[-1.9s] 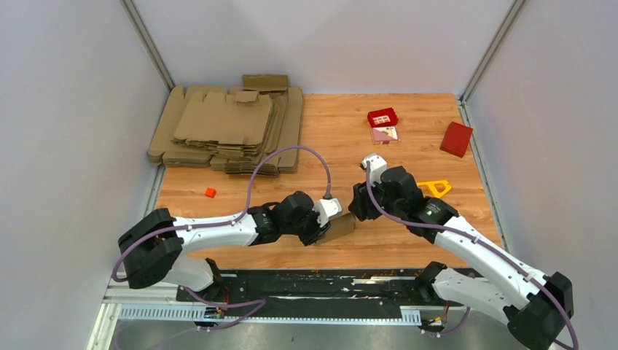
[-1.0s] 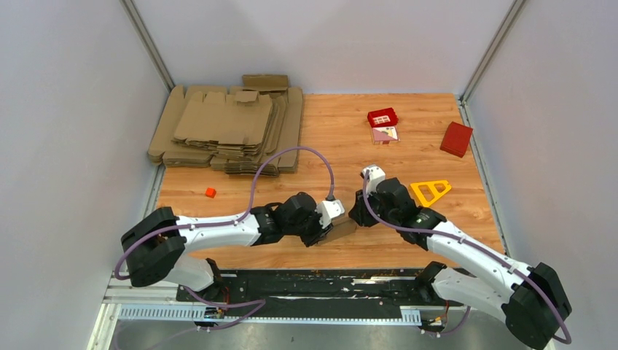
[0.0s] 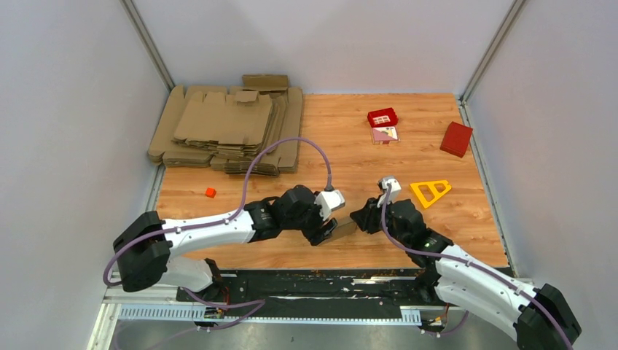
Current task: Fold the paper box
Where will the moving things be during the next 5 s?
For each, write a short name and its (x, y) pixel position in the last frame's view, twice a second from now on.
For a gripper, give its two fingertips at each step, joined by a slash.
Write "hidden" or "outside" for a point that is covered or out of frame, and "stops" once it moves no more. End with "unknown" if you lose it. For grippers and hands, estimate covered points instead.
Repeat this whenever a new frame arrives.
small brown cardboard box: (337, 230) (337, 230) (337, 230) (337, 230) (337, 230) (335, 229) (335, 229) (340, 224) (347, 217) stops
robot's left gripper: (323, 219)/(332, 236) (317, 212)/(329, 228) (310, 221)/(323, 239) (318, 226)/(327, 242) (319, 230)/(324, 239) (315, 225)/(320, 234) (318, 227)/(321, 234) (330, 222)/(331, 230) (331, 206)/(329, 223) (312, 184)/(321, 211) (291, 192)/(310, 212)
robot's right gripper: (352, 214)/(356, 213) (351, 215)/(357, 213) (352, 217)/(365, 213) (354, 217)/(368, 213) (354, 217)/(366, 213) (353, 217)/(363, 214) (345, 219)/(362, 206) (352, 221)/(370, 207) (367, 216)/(395, 206) (348, 219)/(368, 200) (344, 225)/(352, 201)

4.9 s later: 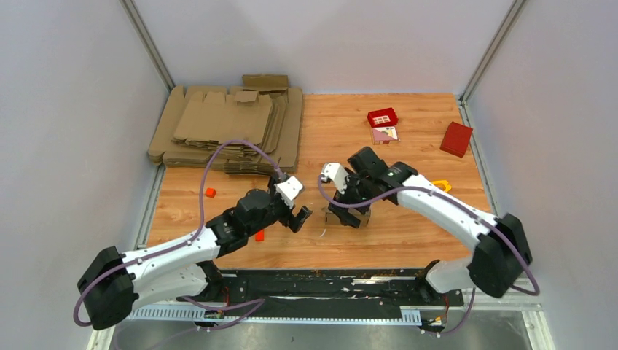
small brown cardboard box: (347, 217) (347, 217) (347, 217) (339, 215) (331, 214) (324, 213) stops
robot's left gripper: (293, 190)/(311, 210) (284, 189)/(304, 206) (281, 187)/(303, 203) (281, 188)/(303, 204) (281, 188)/(303, 204) (271, 186)/(295, 199) (266, 185)/(290, 196) stops
robot's right gripper: (343, 223)/(352, 199) (349, 232)/(352, 208) (347, 231)/(349, 208) (343, 221)/(345, 206) (340, 217)/(341, 210) (318, 212)/(321, 206) stops

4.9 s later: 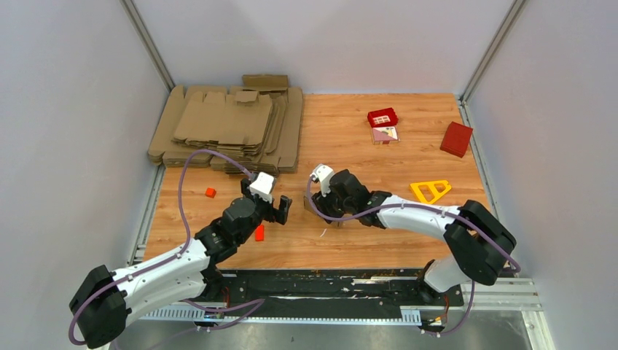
small brown cardboard box: (323, 210) (327, 216) (330, 222) stops
robot's left gripper: (266, 188)/(290, 199) (271, 191)/(291, 201) (297, 202)/(305, 210) (307, 208)/(310, 212) (303, 204)/(308, 213) (307, 202)/(309, 207) (312, 206)/(313, 210) (313, 209)/(313, 212) stops
robot's right gripper: (319, 212)/(326, 205) (322, 212)/(327, 207) (329, 224)/(333, 219) stops

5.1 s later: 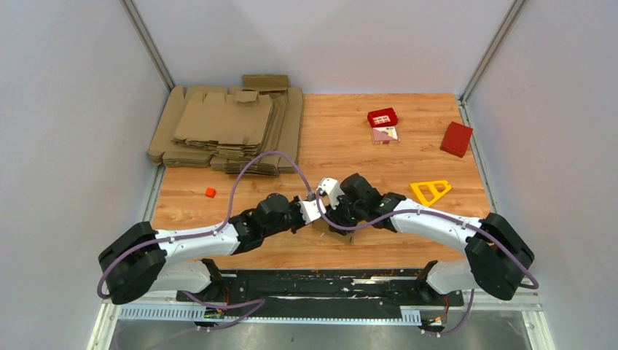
robot's left gripper: (315, 211)/(315, 211) (320, 209)/(320, 209) (320, 208)/(320, 208) (314, 207)/(314, 207) (305, 198)/(311, 206) (309, 200)/(314, 206) (311, 203)/(311, 204) (309, 203)/(309, 203) (305, 200)/(309, 205) (308, 199)/(310, 202) (311, 203)/(311, 203)

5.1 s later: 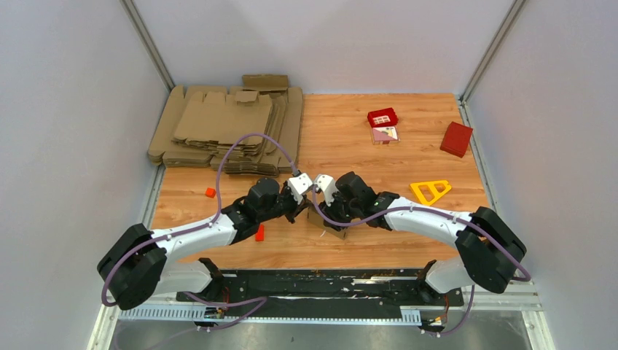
robot's left gripper: (311, 203)/(311, 203) (308, 206)/(309, 207) (295, 194)/(305, 201) (305, 196)/(310, 199) (300, 200)/(301, 201) (311, 195)/(311, 195) (308, 202)/(308, 202) (301, 195)/(301, 195) (309, 203)/(309, 203) stops

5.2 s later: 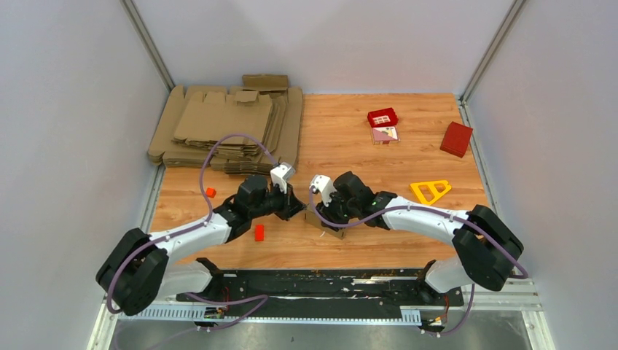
robot's left gripper: (305, 206)/(305, 206) (285, 189)/(302, 195) (297, 204)/(315, 205) (300, 209)/(317, 211) (302, 208)/(318, 210) (302, 208)/(317, 210) (302, 208)/(317, 210) (300, 210)/(316, 213) (299, 198)/(301, 198) (312, 206)/(312, 206) (312, 208)/(312, 208)
robot's right gripper: (323, 224)/(326, 218) (324, 225)/(328, 219) (326, 226)/(329, 219) (325, 228)/(332, 216) (331, 222)/(339, 211) (345, 222)/(346, 221) (348, 221)/(348, 221) (348, 223)/(348, 223) (346, 218)/(347, 217) (347, 223)/(347, 222) (340, 227)/(351, 214)

